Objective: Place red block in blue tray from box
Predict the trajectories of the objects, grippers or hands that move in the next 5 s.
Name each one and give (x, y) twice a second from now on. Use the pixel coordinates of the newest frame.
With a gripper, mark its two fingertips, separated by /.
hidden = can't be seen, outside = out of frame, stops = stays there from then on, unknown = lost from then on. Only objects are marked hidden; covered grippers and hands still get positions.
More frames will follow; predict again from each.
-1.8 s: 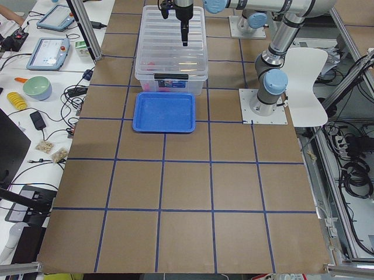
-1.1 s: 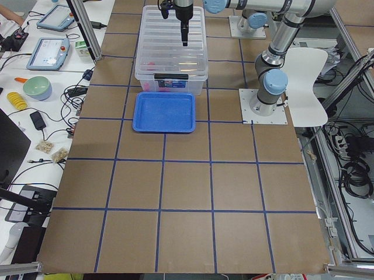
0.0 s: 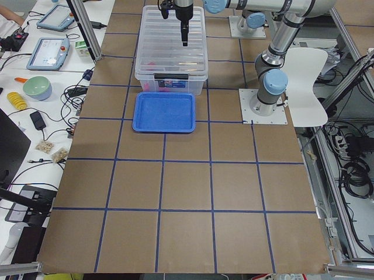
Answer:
clear plastic box lid: (172, 40) (172, 40) (172, 39) (173, 35) (173, 29) (173, 24) (173, 21) (174, 18) stops
robot's left gripper: (186, 46)/(186, 34) (185, 46)/(186, 34) (185, 46)/(186, 34) (185, 46)/(186, 34) (185, 46)/(186, 34) (186, 46)/(186, 34) (186, 46)/(186, 34) (185, 46)/(186, 34) (184, 47)/(185, 34) (179, 49)/(181, 36) (177, 57)/(178, 45)
robot's right gripper: (171, 5)/outside (171, 11)/(172, 4) (171, 10)/(172, 2) (171, 6)/outside (171, 2)/outside outside outside outside outside stops

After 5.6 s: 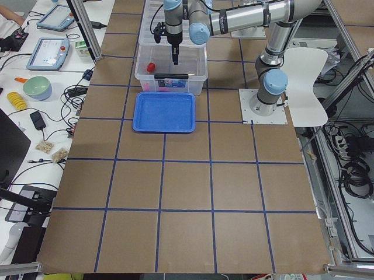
red block: (166, 83) (166, 83) (166, 83) (166, 83) (166, 83) (166, 83) (166, 80) (166, 75) (164, 72) (160, 74) (155, 77)
robot's left gripper: (177, 65)/(177, 56) (176, 70)/(177, 62) (173, 74)/(174, 65) (173, 75)/(174, 66) (174, 78)/(175, 70) (175, 81)/(175, 73) (177, 82)/(178, 75) (176, 80)/(176, 76) (169, 72)/(169, 68) (166, 59)/(166, 55) (160, 75)/(161, 70)

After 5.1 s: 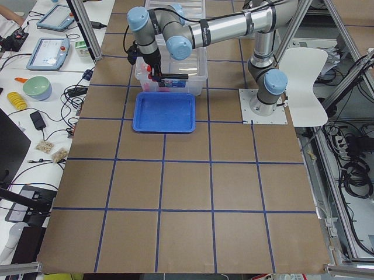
clear plastic box lid: (174, 15) (174, 15) (174, 15) (174, 15) (174, 15) (174, 15) (174, 15) (174, 18) (173, 23) (173, 29) (172, 34)
red block: (154, 77) (157, 92) (160, 107) (162, 110) stops
robot's left gripper: (160, 80)/(161, 75) (163, 100)/(164, 95) (165, 111)/(166, 105) (167, 115)/(168, 110) (167, 117)/(168, 110) (162, 115)/(164, 102) (158, 102)/(161, 88) (162, 85)/(165, 71) (170, 68)/(172, 54) (175, 58)/(177, 45) (176, 55)/(178, 42)
robot's right gripper: outside outside outside outside outside outside outside outside outside (177, 3)/outside (176, 6)/outside

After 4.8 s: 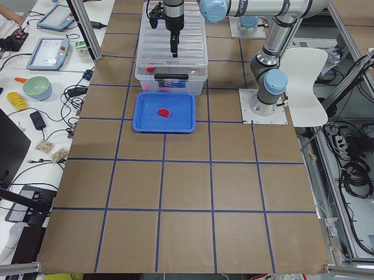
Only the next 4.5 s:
robot's left gripper: (176, 56)/(178, 43) (177, 55)/(179, 41) (180, 54)/(181, 41) (188, 50)/(190, 39) (189, 45)/(191, 34) stops
robot's right gripper: (176, 5)/outside (176, 8)/(176, 1) (174, 6)/outside outside outside outside stops

